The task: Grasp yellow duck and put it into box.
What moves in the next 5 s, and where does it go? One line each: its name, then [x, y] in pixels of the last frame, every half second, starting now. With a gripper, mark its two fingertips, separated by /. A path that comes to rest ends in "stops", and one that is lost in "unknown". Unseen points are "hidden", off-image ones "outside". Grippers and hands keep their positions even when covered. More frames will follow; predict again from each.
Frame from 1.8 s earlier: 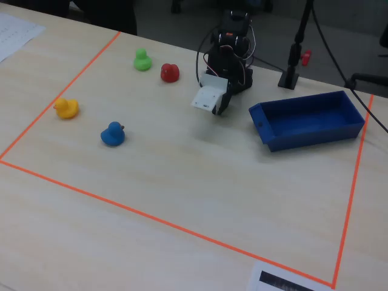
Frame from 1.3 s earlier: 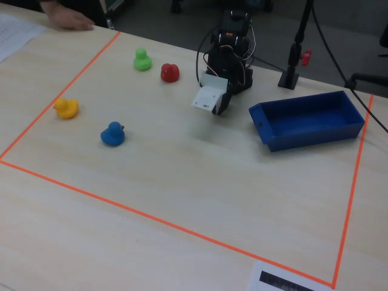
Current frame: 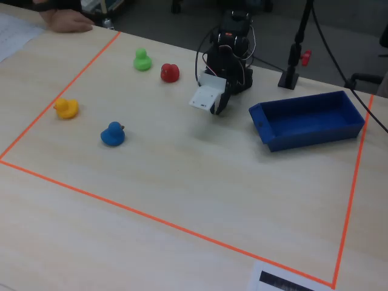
gripper: [215, 114]/[215, 114] [218, 115]/[218, 115] [209, 121]/[209, 121] [163, 109]/[163, 109] [111, 94]/[111, 94] [109, 87]/[107, 95] [101, 96]/[99, 105] [95, 95]/[94, 107] [84, 102]/[85, 115] [68, 98]/[66, 110] [61, 106]/[59, 119]

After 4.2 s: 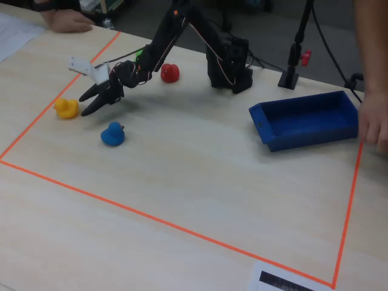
yellow rubber duck: [66, 109] [64, 108] [62, 107] [61, 106] [135, 94] [208, 83] [253, 76] hidden [279, 126] stops
gripper: [78, 103]/[78, 115] [65, 98]/[62, 110] [56, 110]/[54, 123] [53, 109]/[52, 112] [103, 107]/[104, 109] [215, 89]/[219, 91] [264, 84]/[269, 85] [281, 107]/[286, 108] [279, 114]/[298, 117] [263, 113]/[281, 115] [194, 106]/[194, 106]

